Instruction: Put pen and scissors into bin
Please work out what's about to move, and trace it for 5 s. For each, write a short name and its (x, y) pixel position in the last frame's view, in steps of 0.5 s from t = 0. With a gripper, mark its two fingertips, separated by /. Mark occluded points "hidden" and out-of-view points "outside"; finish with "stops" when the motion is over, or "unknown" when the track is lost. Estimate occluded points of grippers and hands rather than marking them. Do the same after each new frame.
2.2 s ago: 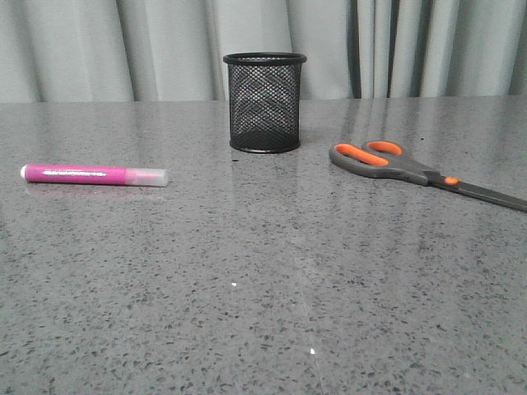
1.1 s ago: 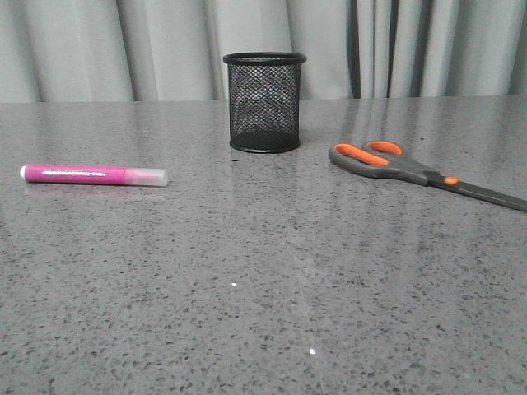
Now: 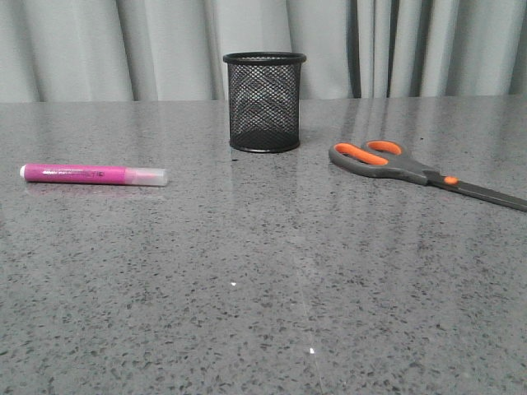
pink pen: (95, 175) (95, 175) (95, 175) (95, 175) (95, 175) (95, 175) (138, 92) (215, 15) (265, 36) (273, 84) (270, 84)
robot's left gripper: outside outside outside (14, 80)/(13, 96) (110, 151)/(95, 174) (116, 180)/(105, 198) (162, 100)/(161, 104) outside (286, 26)/(291, 26) (277, 19)/(302, 13) outside

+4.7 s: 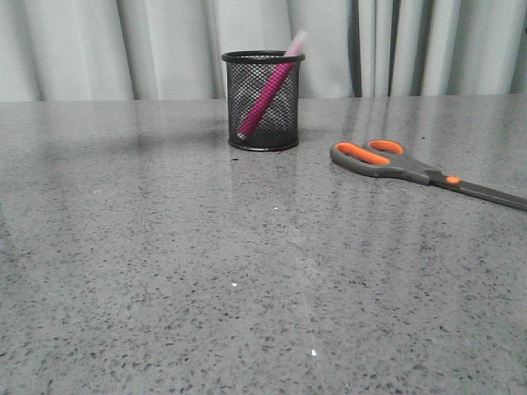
gray and orange scissors: (420, 173) (420, 173) (420, 173) (420, 173) (420, 173) (420, 173) (420, 173) (411, 107) (403, 41) (356, 2) (272, 5)
robot's right gripper: outside outside (490, 75)/(525, 72) (430, 147)/(460, 136) (418, 172)/(445, 160) (406, 184)/(430, 168) (405, 185)/(429, 169) (412, 185)/(425, 176) (406, 59)/(423, 56) outside outside

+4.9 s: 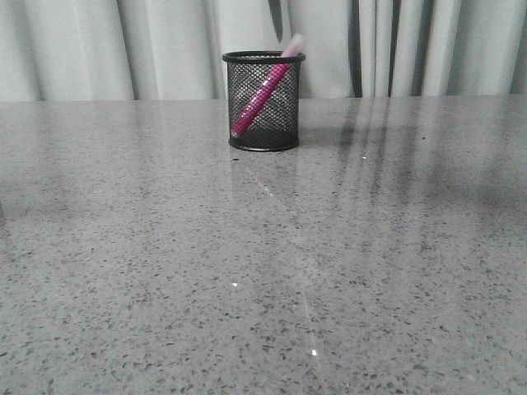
gray and orange scissors: (273, 2) (265, 18) (257, 35) (254, 52) (253, 55) (253, 57) stops
robot's right gripper: outside (240, 3)/(258, 2) (238, 24)/(262, 21) outside outside outside stops

